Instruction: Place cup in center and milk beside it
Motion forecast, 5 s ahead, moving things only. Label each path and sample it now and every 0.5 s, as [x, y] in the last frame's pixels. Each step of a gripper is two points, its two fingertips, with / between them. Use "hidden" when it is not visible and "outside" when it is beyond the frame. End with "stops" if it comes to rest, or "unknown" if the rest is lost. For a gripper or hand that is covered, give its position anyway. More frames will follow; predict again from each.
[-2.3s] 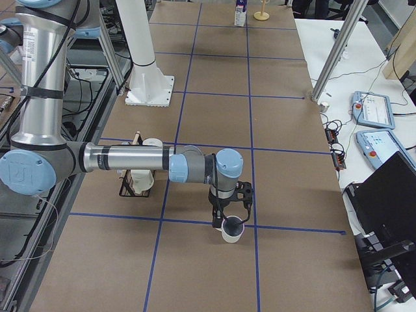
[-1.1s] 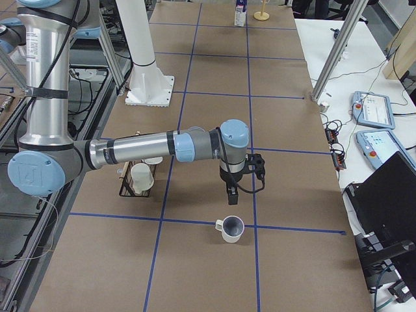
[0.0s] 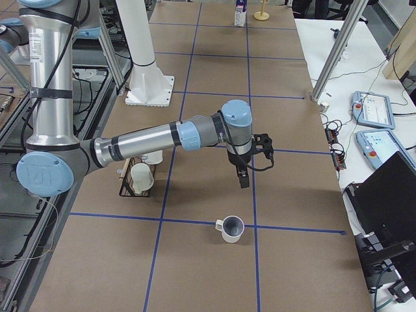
white mug with dark interior: [231, 229] [231, 229] [232, 230] [234, 231] [237, 232] [245, 212] [245, 172] [244, 133] [241, 101] [228, 92] [221, 86]
robot's right gripper: [239, 167]/[244, 187] [237, 192]/[241, 213] [237, 203]/[241, 219] [234, 214]/[236, 222] [236, 218]/[237, 219] [245, 200]/[246, 201] [257, 161]/[257, 161] [255, 114]/[255, 115] [240, 90]/[240, 90] [227, 80]/[227, 81] [222, 78]/[222, 78]

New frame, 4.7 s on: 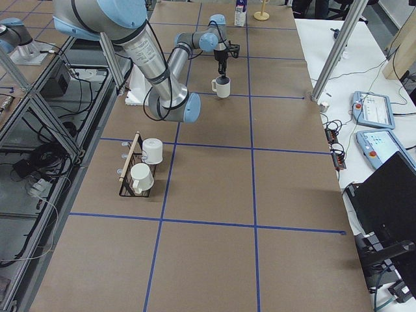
robot's right gripper: [224, 79]/[224, 79] [221, 77]/[221, 78] [221, 79]/[220, 79] [224, 70]/[223, 75] [243, 63]/[242, 73] [269, 101]/[275, 113] [264, 158]/[272, 175] [231, 200]/[235, 222] [225, 208]/[229, 230] [224, 209]/[228, 231] [224, 211]/[227, 233]

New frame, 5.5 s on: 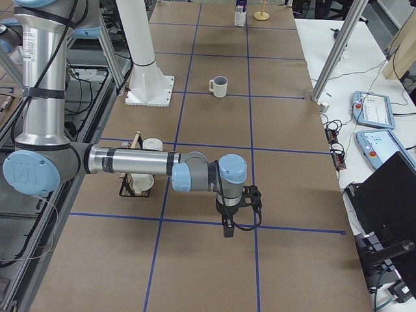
blue and white milk carton: [240, 13] [240, 13] [240, 13] [241, 12] [243, 10] [244, 9] [243, 18] [241, 30] [234, 47] [225, 62] [222, 69]
robot's left gripper: outside/[240, 3] [243, 0]/[239, 5] [243, 1]/[239, 5] [242, 3]/[240, 6] [244, 3]/[241, 6] outside/[244, 1] outside/[246, 1] [244, 17]/[243, 19] [236, 39]/[236, 42] [226, 52]/[226, 56] [224, 58]/[224, 62]

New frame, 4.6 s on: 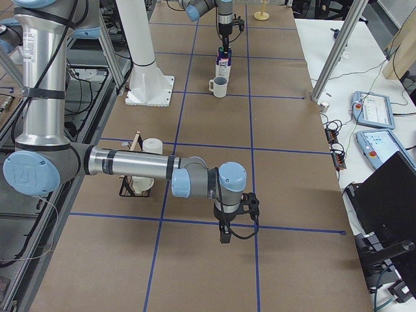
robot's left gripper: [225, 54]/[225, 58] [224, 58]/[224, 62] [224, 53]/[225, 61] [229, 45]/[229, 52] [243, 28]/[241, 35] [250, 5]/[246, 12] outside/[236, 3] outside/[228, 1] stops

